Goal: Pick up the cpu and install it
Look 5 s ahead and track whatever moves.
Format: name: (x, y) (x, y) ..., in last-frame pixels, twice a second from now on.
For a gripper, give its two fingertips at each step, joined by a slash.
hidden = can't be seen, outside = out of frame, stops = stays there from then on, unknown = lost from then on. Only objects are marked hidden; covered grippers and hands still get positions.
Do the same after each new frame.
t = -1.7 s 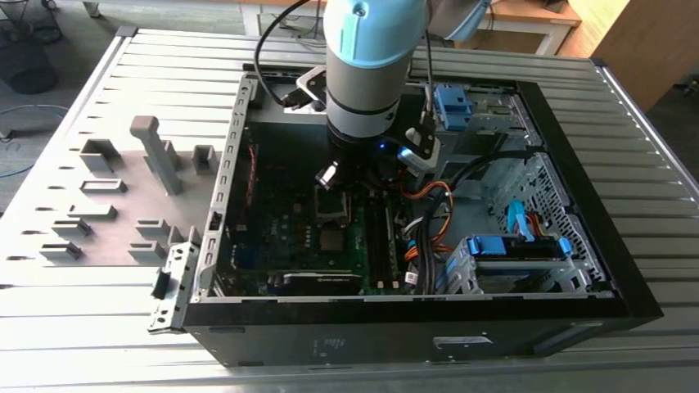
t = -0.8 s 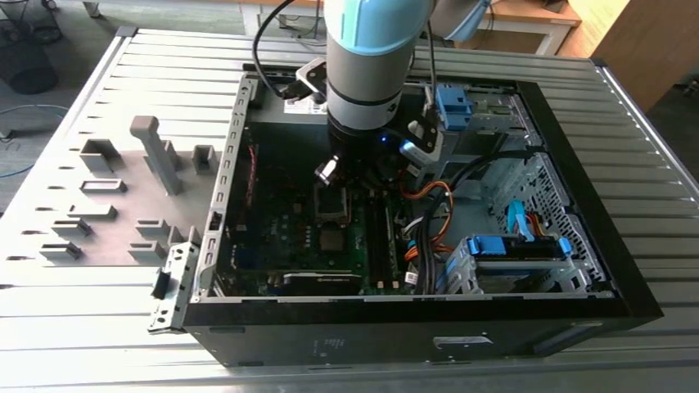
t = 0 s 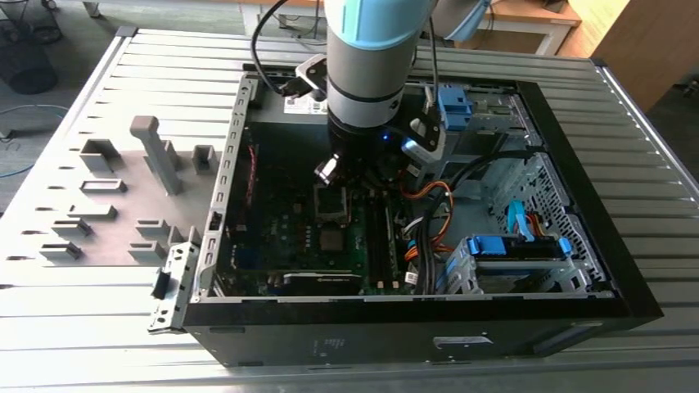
gripper: (356, 183)/(355, 184) (356, 184)/(356, 185) (356, 186)/(356, 186) (356, 187)/(356, 187) (357, 188)/(356, 188) (357, 190)/(357, 190) (357, 192)/(357, 192) (358, 195)/(357, 195) (358, 197)/(358, 197) stops

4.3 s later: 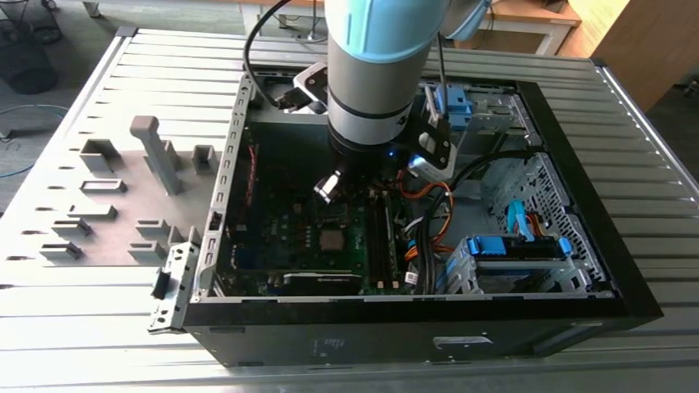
metal CPU socket cover: (331, 212) (331, 213) (331, 215) (331, 217) (331, 219) (331, 222) (331, 230) (331, 237) stops
gripper: (358, 198)/(358, 198) (359, 201)/(358, 201) (359, 203)/(358, 203) (359, 206)/(359, 206) (359, 208)/(359, 208) (359, 210)/(359, 210) stops

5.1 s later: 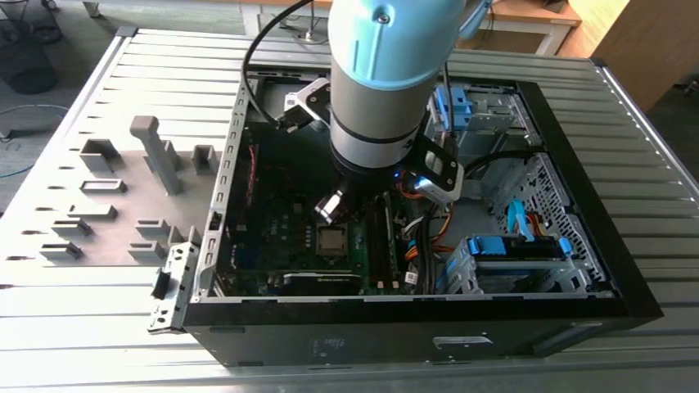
gripper: (361, 214)/(361, 214) (363, 214)/(363, 214) (363, 212)/(363, 212) (363, 210)/(363, 210) (363, 209)/(363, 210) (363, 209)/(363, 210) (363, 207)/(363, 208) (363, 204)/(362, 205) (362, 201)/(362, 201) stops

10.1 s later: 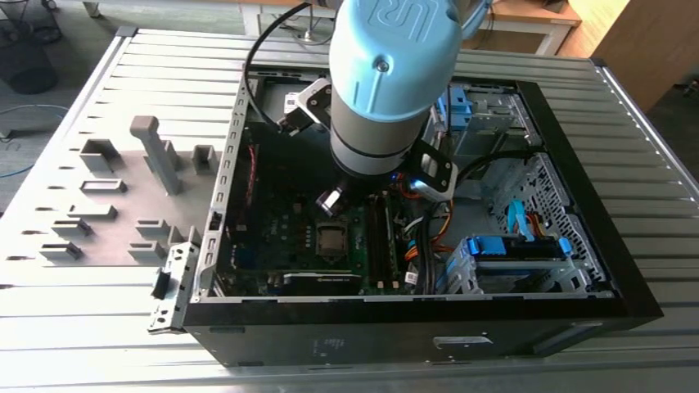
gripper: (359, 200)/(359, 201) (360, 197)/(360, 197) (361, 196)/(361, 196) (367, 196)/(367, 196) (371, 194)/(370, 194) (372, 191)/(372, 191) (372, 187)/(372, 187) stops

